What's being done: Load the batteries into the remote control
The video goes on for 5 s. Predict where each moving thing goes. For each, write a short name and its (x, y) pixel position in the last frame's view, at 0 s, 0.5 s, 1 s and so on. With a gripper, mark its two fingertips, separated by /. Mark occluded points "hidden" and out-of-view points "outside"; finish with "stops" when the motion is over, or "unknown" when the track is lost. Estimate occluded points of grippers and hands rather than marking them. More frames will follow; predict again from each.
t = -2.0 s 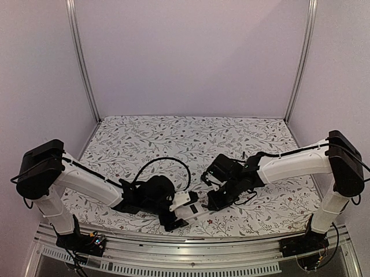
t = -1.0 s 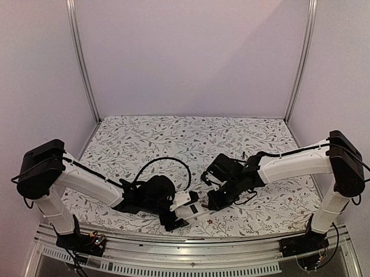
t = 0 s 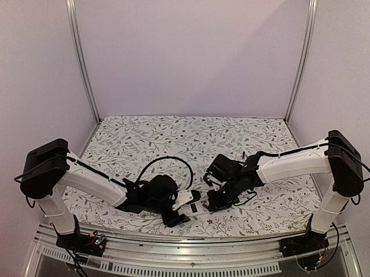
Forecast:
small black battery: (206, 207) (207, 206) (207, 204) (207, 203) (206, 203) (206, 201) (207, 200) (208, 200) (210, 201) (213, 204) (214, 205)
robot's right gripper: (210, 209)/(211, 209) (211, 208)/(212, 208) (210, 207)/(211, 207) (209, 207)/(210, 207) (208, 205)/(209, 205) (208, 203)/(209, 203) (209, 202)/(210, 202) (210, 200)/(211, 200) (210, 197)/(212, 196) (210, 195)/(213, 195) (213, 196)/(220, 196)

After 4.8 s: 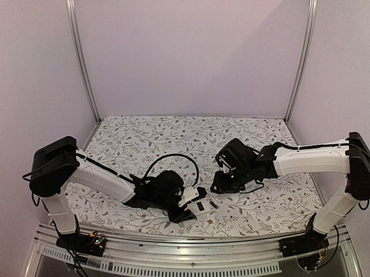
robot's right gripper: (212, 190)/(218, 190) (212, 200)/(218, 200) (213, 206)/(218, 205) (216, 207)/(219, 207) (216, 208)/(218, 208) (216, 206)/(217, 206) (215, 204)/(216, 204) (214, 202)/(216, 202) (212, 200)/(215, 200) (213, 199)/(216, 199) (215, 198)/(216, 198)

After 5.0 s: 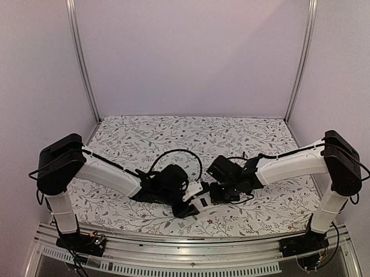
small black battery: (212, 200) (213, 201) (214, 201) (214, 201) (214, 201) (214, 201) (214, 201) (216, 203) (218, 206) stops
robot's right gripper: (215, 198)/(216, 198) (215, 197)/(217, 197) (218, 195)/(224, 195) (212, 192)/(221, 192) (213, 198)/(220, 198) (215, 200)/(219, 200) (214, 200)/(219, 200) (211, 193)/(218, 193) (223, 187)/(227, 180) (223, 211)/(222, 204) (220, 207)/(220, 204)

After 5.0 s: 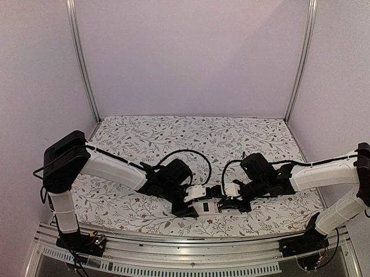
white remote control: (203, 208) (200, 208) (197, 208) (196, 208) (196, 208) (196, 208) stops
small black battery: (219, 207) (215, 207) (211, 207) (210, 207) (210, 207) (210, 207) (210, 207) (210, 206) stops
robot's left gripper: (195, 204)/(195, 216) (191, 204)/(191, 216) (185, 204)/(186, 219) (174, 200)/(179, 215) (184, 192)/(189, 200) (194, 194)/(197, 200) (194, 196)/(197, 202) (193, 198)/(196, 203) (196, 200)/(198, 204) (195, 202)/(197, 205) (194, 204)/(196, 207)
robot's right gripper: (220, 207)/(220, 203) (217, 196)/(218, 189) (220, 173)/(228, 164) (223, 174)/(229, 175) (216, 205)/(221, 206) (212, 212)/(216, 213) (211, 213)/(213, 214) (211, 213)/(212, 213) (211, 212)/(211, 212) (211, 210)/(211, 210) (214, 209)/(216, 209)

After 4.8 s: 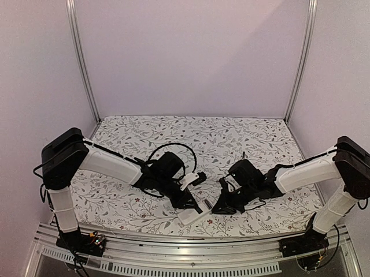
robot's right gripper: (213, 211)/(214, 211) (207, 194)/(211, 194) (206, 201)/(213, 200) (205, 203)/(211, 202) (206, 204)/(210, 203) (205, 204)/(211, 202) (202, 200)/(208, 199) (210, 202)/(216, 202) (210, 204)/(214, 204) stops

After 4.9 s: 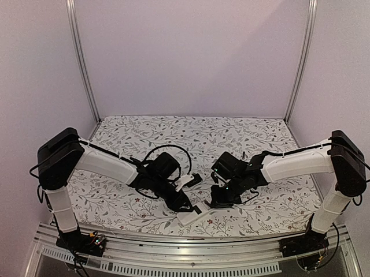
robot's right gripper: (211, 206)/(214, 206) (212, 205)/(213, 205) (210, 204)/(211, 205) (209, 201)/(210, 201) (208, 199)/(214, 198) (207, 204)/(212, 204) (209, 204)/(212, 204) (209, 204)/(212, 204) (206, 200)/(210, 200) stops

